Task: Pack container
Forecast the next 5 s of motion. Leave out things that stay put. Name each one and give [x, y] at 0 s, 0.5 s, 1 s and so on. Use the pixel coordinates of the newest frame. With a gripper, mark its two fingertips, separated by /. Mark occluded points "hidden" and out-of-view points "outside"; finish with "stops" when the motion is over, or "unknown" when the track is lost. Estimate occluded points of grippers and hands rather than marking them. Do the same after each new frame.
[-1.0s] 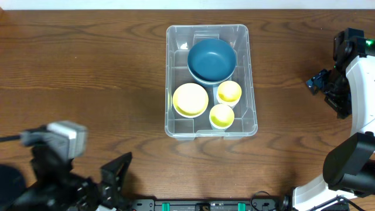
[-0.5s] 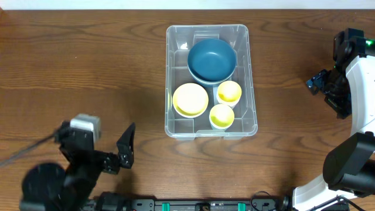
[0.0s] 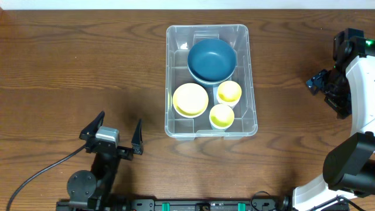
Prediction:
robot's right gripper: [316, 94]/[338, 116] [316, 94]/[338, 116] [316, 94]/[338, 116] [316, 94]/[338, 116] [316, 94]/[338, 116] [339, 86]/[362, 118] [325, 96]/[352, 117] [286, 104]/[317, 106] [276, 114]/[307, 112] [272, 119]/[305, 115] [273, 119]/[306, 115]

